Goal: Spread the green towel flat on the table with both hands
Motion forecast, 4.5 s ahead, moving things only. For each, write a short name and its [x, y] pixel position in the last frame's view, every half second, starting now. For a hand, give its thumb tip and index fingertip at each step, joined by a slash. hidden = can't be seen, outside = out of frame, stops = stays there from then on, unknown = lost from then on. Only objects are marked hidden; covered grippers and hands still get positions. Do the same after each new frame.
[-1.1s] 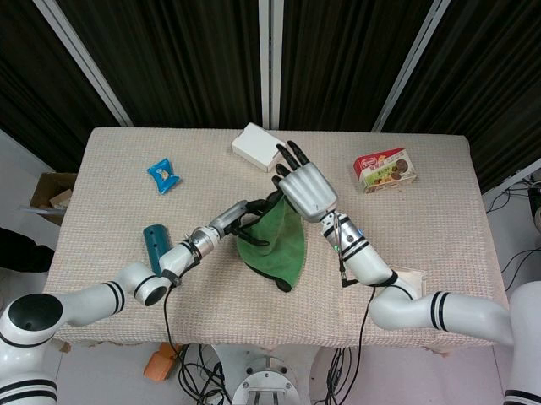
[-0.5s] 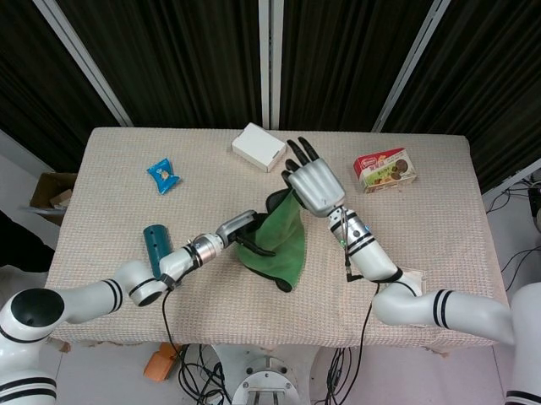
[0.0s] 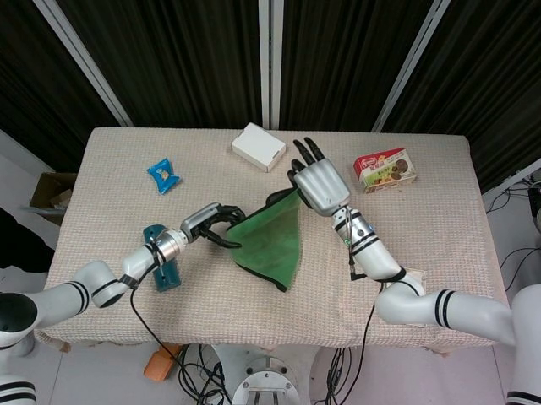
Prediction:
green and dark gray towel: [270, 239] [260, 236] [252, 226] [240, 184] [234, 170] [238, 198] [241, 218] [244, 224] stops
left robot hand: [240, 246]/[243, 219] [234, 234]/[230, 216] [215, 216]/[211, 207] [188, 178]/[184, 169] [185, 181]/[183, 170] [194, 231]/[197, 216] [199, 264]/[207, 245] [199, 274]/[212, 246] [164, 270]/[173, 232] [87, 254]/[80, 213]
right robot hand: [297, 189]/[291, 177] [294, 190]/[287, 178] [293, 181]/[288, 169] [289, 152]/[286, 140] [289, 164]/[284, 153] [292, 209]/[287, 200] [295, 241]/[288, 232] [300, 252]/[287, 238] [334, 252]/[319, 227] [412, 240]/[409, 203]

